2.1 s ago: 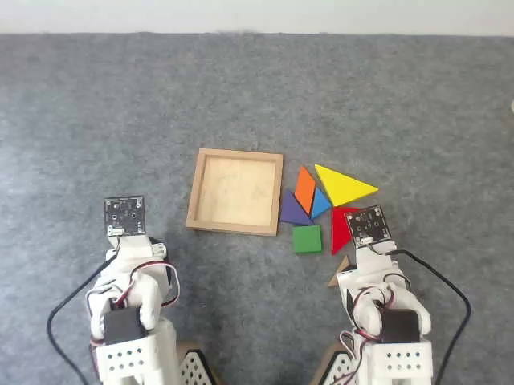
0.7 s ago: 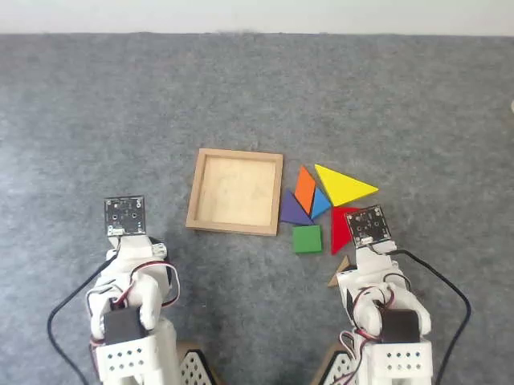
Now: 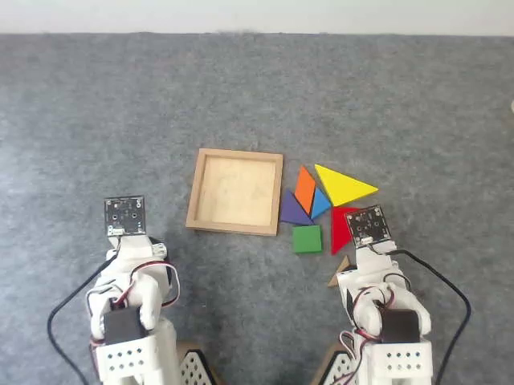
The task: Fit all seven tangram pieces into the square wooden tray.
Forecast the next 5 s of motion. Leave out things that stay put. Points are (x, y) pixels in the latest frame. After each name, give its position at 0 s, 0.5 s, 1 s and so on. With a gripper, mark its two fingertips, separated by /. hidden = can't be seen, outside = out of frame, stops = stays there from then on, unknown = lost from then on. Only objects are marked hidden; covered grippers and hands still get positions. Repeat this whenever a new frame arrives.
small blue triangle: (320, 204) (320, 204) (320, 204) (320, 204) (320, 204) (320, 204) (320, 201) (319, 196) stops
right gripper: (357, 268)/(366, 265) (353, 269)/(362, 267) (348, 271)/(358, 267) (358, 259)/(368, 255) (341, 228)/(357, 218) (328, 221)/(354, 198) (330, 213)/(357, 187) (335, 205)/(360, 179) (335, 204)/(360, 178) (337, 204)/(361, 178) (340, 203)/(358, 177)

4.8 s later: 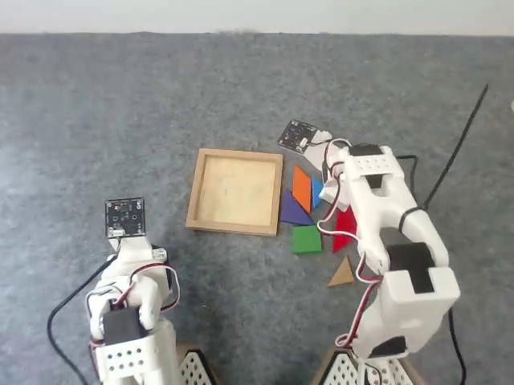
small blue triangle: (318, 193) (318, 193) (318, 193) (318, 193) (318, 193) hidden (326, 180) hidden hidden hidden hidden
right gripper: (338, 201)/(361, 176) (342, 205)/(355, 179) (342, 202)/(355, 177) (342, 200)/(354, 176) (343, 198)/(355, 175) (328, 212)/(337, 188) (305, 223)/(309, 199) (297, 218)/(307, 197) (294, 208)/(311, 193) (288, 199)/(309, 187) (280, 197)/(300, 184)

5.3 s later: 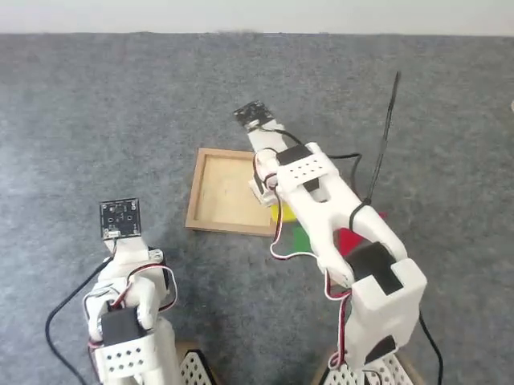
large yellow triangle: (288, 205) (275, 217) (274, 217) (274, 217) (273, 217) (273, 217) (268, 215) (258, 211) (251, 209) (243, 201) (233, 194)
right gripper: (274, 201)/(294, 186) (261, 205)/(281, 188) (284, 220)/(304, 204) (297, 232)/(316, 214) (294, 220)/(310, 205) (296, 225)/(308, 213) (293, 217)/(303, 208) (279, 197)/(288, 189) (264, 183)/(272, 176) (255, 205)/(263, 198) (242, 198)/(250, 191)

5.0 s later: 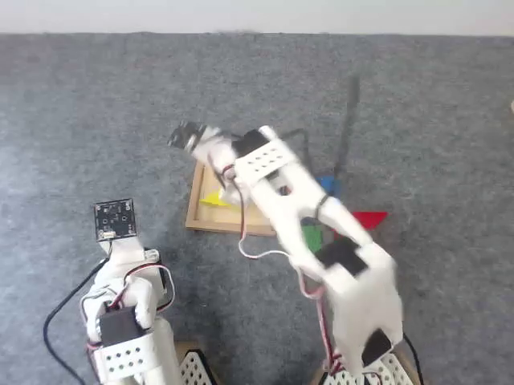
large yellow triangle: (233, 194) (234, 194) (236, 193) (237, 193) (237, 193) (227, 188) (219, 182) stops
square wooden tray: (235, 192) (235, 192) (235, 192) (235, 192) (235, 192) (227, 189) (221, 187) stops
left gripper: (144, 262)/(134, 263) (185, 235)/(176, 234) (227, 208)/(218, 205) (245, 186)/(237, 182) (248, 194)/(240, 189) (248, 194)/(240, 190) (234, 184)/(227, 181) (219, 177)/(211, 174) (226, 186)/(207, 176) (232, 194)/(203, 177) (232, 198)/(199, 178)
right gripper: (242, 198)/(250, 191) (287, 202)/(295, 197) (331, 206)/(341, 203) (358, 209)/(369, 206) (359, 208)/(369, 206) (359, 208)/(369, 205) (332, 205)/(343, 202) (287, 201)/(299, 196) (276, 195)/(289, 191) (266, 189)/(279, 187) (262, 186)/(274, 185)

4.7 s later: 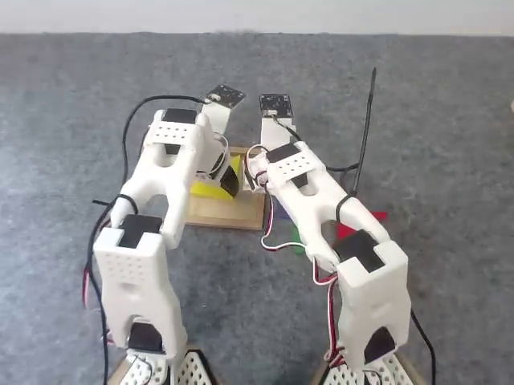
large yellow triangle: (218, 180) (218, 180) (218, 180) (217, 180) (216, 180) (214, 184) (211, 186) (207, 184) (206, 180) (204, 179) (199, 182)
left gripper: (234, 197)/(201, 178) (230, 199)/(197, 179) (225, 200)/(194, 179) (221, 202)/(192, 180) (223, 203)/(195, 183) (232, 201)/(200, 192) (232, 197)/(197, 195) (226, 191)/(192, 186) (233, 184)/(200, 170) (231, 180)/(200, 161) (219, 179)/(190, 159)

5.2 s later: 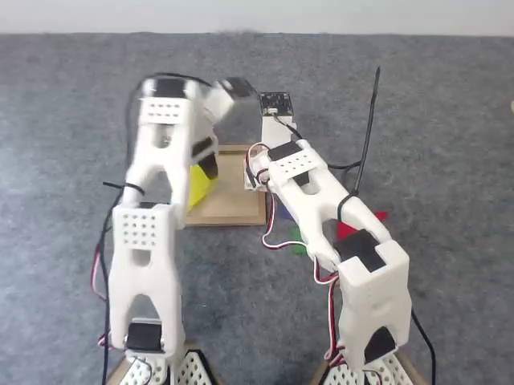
large yellow triangle: (197, 183) (203, 194) (216, 224) (216, 224) (216, 224) (216, 224) (215, 222) stops
square wooden tray: (222, 185) (227, 193) (240, 216) stops
left gripper: (214, 179)/(185, 159) (165, 174)/(134, 163) (128, 217)/(91, 220) (142, 240)/(105, 239) (143, 240)/(106, 239) (147, 239)/(110, 237) stops
right gripper: (262, 184)/(273, 184) (268, 182)/(281, 180) (306, 184)/(321, 177) (354, 209)/(368, 203) (312, 224)/(325, 216) (274, 218)/(285, 209) (258, 202)/(268, 193) (285, 167)/(296, 159) (313, 143)/(331, 135) (314, 148)/(373, 111) (312, 158)/(410, 90)

